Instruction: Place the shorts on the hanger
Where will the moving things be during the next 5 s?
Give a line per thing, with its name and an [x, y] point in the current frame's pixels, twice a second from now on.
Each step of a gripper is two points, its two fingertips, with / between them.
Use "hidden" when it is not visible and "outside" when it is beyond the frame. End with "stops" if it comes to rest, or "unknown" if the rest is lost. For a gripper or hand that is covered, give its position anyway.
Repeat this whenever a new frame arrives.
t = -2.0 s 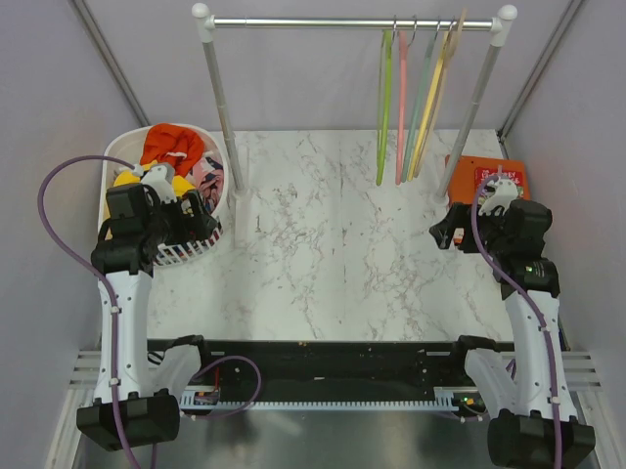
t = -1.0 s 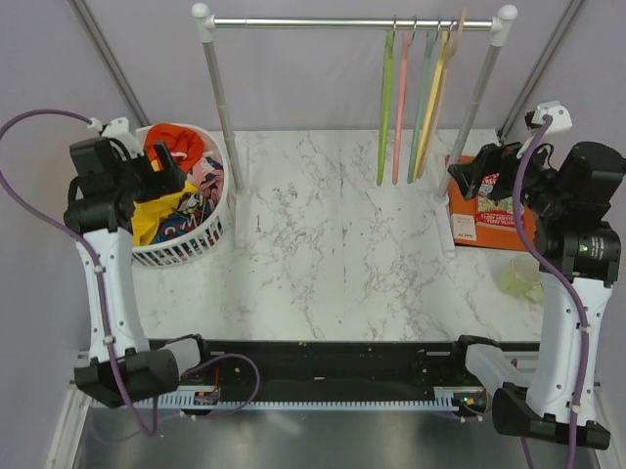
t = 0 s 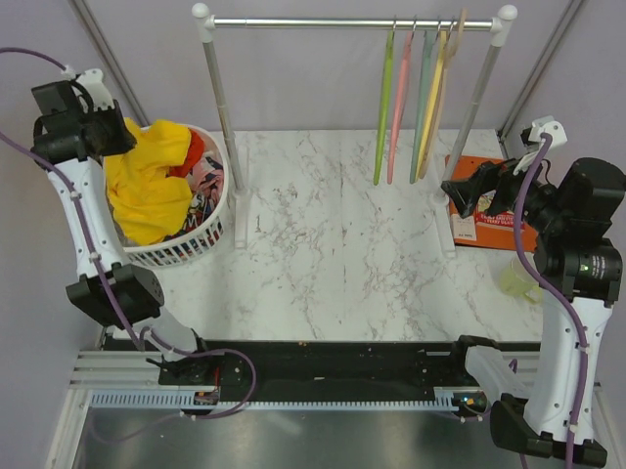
yellow shorts: [146, 179] [226, 171] [281, 199] [297, 201] [256, 220] [243, 228] [243, 228] [243, 228] [252, 240] [339, 315] [317, 308]
robot's left gripper: [136, 140]/[136, 140] [217, 92]/[217, 92] [276, 100]/[276, 100] [272, 109]/[272, 109] [231, 134]/[231, 134] [193, 128]/[213, 136] [315, 260]/[306, 290] [315, 263]/[305, 277] [338, 233]/[338, 233] [321, 206]/[321, 206] [283, 193]/[283, 193]
robot's right gripper: [445, 182]/[482, 169] [438, 190]/[471, 174] [427, 219]/[454, 196] [422, 237]/[448, 217] [419, 244]/[443, 226] [416, 252]/[439, 236] [414, 252]/[437, 242] [416, 250]/[440, 241] [413, 255]/[435, 247] [408, 250]/[426, 245] [404, 250]/[419, 250]

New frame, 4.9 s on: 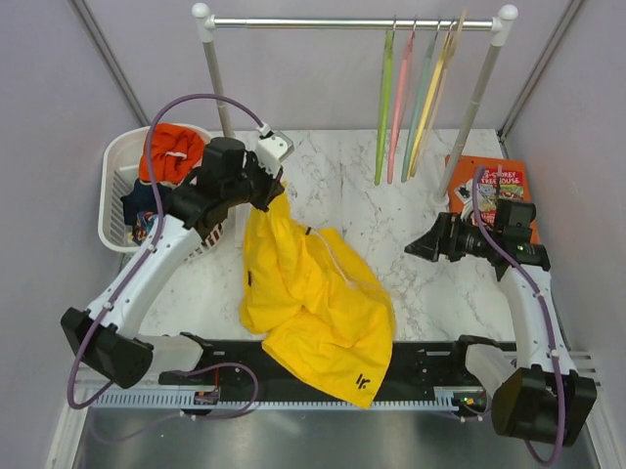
yellow shorts: [317, 308] [316, 309] [315, 309] [315, 314] [323, 308] [336, 262] [345, 250] [345, 269] [342, 276] stops
lime green hanger: [384, 103] [385, 104] [385, 104] [384, 104] [384, 104] [387, 112] [382, 109] [379, 103] [375, 103] [371, 102] [370, 101]
robot's left gripper: [283, 188]/[283, 188] [288, 207]/[288, 207] [284, 211]/[284, 211] [279, 220]/[279, 220] [274, 224]/[274, 224] [274, 185]/[274, 185] [274, 213]/[274, 213] [281, 242]/[281, 242] [278, 276]/[277, 292] [283, 264]/[286, 282] [280, 267]/[286, 283]
robot's right gripper: [406, 248]/[422, 246] [369, 260]/[384, 261] [339, 247]/[356, 246] [337, 258]/[337, 258] [382, 243]/[382, 243] [415, 191]/[415, 191] [417, 220]/[417, 220] [397, 246]/[397, 246] [403, 301]/[398, 278] [390, 290]/[388, 269] [384, 283]/[388, 266]

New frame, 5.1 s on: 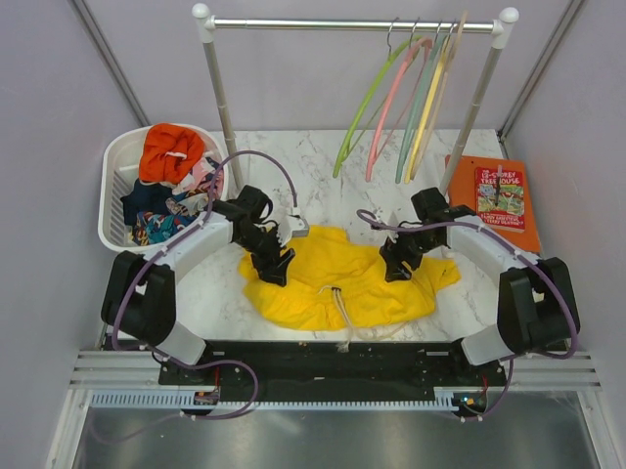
lime green hanger: [370, 101] [369, 101] [372, 102] [371, 102] [373, 102] [374, 102] [376, 103] [379, 103] [382, 104] [376, 107] [359, 113]
robot's left gripper: [280, 268]/[286, 284] [284, 277]/[284, 279] [278, 256]/[278, 256] [283, 255]/[283, 255] [280, 279]/[277, 290] [280, 244]/[278, 278] [282, 192]/[298, 224] [343, 133]/[358, 142] [380, 131]/[383, 132] [385, 125]/[385, 125] [361, 140]/[361, 140]
robot's right gripper: [386, 280]/[391, 264] [386, 276]/[386, 276] [402, 259]/[402, 259] [399, 259]/[399, 259] [400, 291]/[398, 286] [413, 272]/[407, 242] [413, 274]/[429, 237] [411, 236]/[442, 219] [417, 230]/[450, 214] [419, 230]/[453, 215] [417, 220]/[451, 204]

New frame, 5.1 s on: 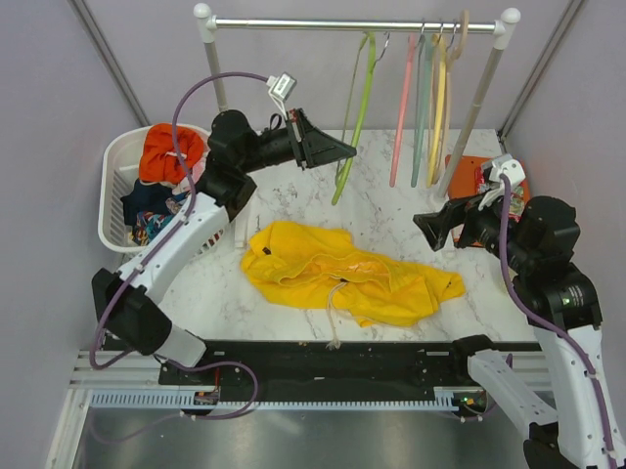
lime green hanger: [357, 113] [292, 138] [261, 146] [257, 146] [281, 169] [317, 231] [333, 276] [338, 276] [348, 276] [351, 275] [360, 278]
robot's left gripper: [356, 150]/[356, 150] [297, 202]/[297, 202] [283, 206]/[283, 206] [280, 211]/[280, 211] [261, 221]/[282, 244] [236, 233]/[254, 277] [254, 241]/[257, 279] [273, 278]/[273, 280] [284, 292]/[284, 293] [286, 281]/[288, 290] [278, 265]/[285, 280]
robot's right gripper: [416, 215]/[449, 200] [401, 142]/[421, 137] [286, 161]/[305, 153] [253, 162]/[263, 160] [294, 188]/[295, 188] [349, 271]/[349, 270] [355, 287]/[355, 286] [354, 293]/[350, 268] [349, 287]/[348, 251] [345, 270]/[345, 269] [385, 272]/[385, 272]

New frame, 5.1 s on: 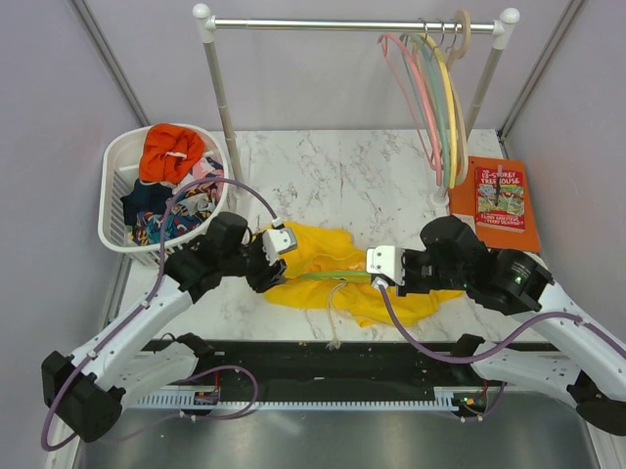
lime green hanger: [362, 278] [362, 279] [361, 279] [358, 275] [353, 274] [350, 275] [349, 276] [347, 274] [343, 271] [333, 257] [323, 248]
robot's left gripper: [279, 264]/[286, 279] [286, 266]/[292, 281] [286, 275]/[286, 275] [286, 272]/[286, 272] [287, 274]/[287, 274] [292, 273]/[292, 273] [297, 263]/[300, 274] [270, 249]/[273, 278] [293, 276]/[293, 282] [285, 268]/[285, 268] [287, 267]/[287, 267]
robot's right gripper: [386, 274]/[386, 273] [389, 276]/[389, 275] [387, 276]/[387, 276] [381, 269]/[381, 269] [370, 270]/[370, 269] [356, 270]/[356, 269] [340, 273]/[340, 272] [338, 271]/[338, 271] [337, 273]/[337, 272] [349, 276]/[358, 240] [377, 262]/[392, 246]

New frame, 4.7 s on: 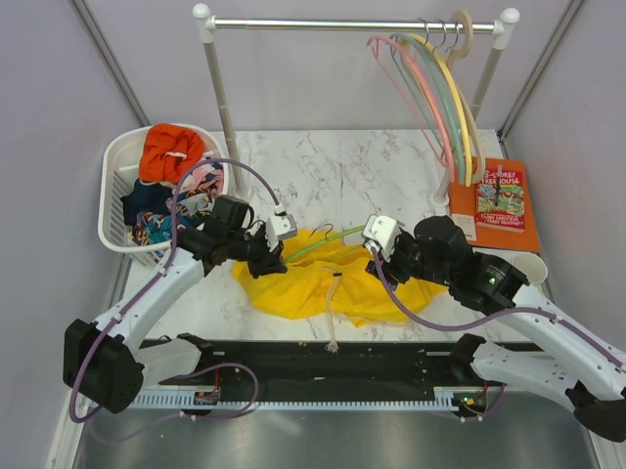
lime green hanger: [327, 249] [321, 247] [320, 248] [319, 248] [319, 249] [319, 250] [320, 249] [324, 247] [330, 257] [334, 263] [337, 266]
robot's left gripper: [286, 267]/[286, 268] [287, 267]/[288, 267] [286, 270]/[287, 271] [286, 271]/[286, 272] [283, 272]/[283, 273] [281, 274]/[282, 275] [281, 274]/[281, 275] [276, 272]/[276, 273] [273, 281]/[273, 282] [275, 278]/[275, 279] [285, 282]/[285, 283]
robot's right gripper: [366, 269]/[377, 245] [377, 264]/[393, 252] [372, 261]/[393, 251] [366, 254]/[388, 245] [389, 248]/[393, 246] [379, 256]/[396, 249] [392, 253]/[393, 253] [409, 241]/[409, 241] [416, 245]/[416, 245] [422, 247]/[422, 247] [419, 252]/[419, 252]

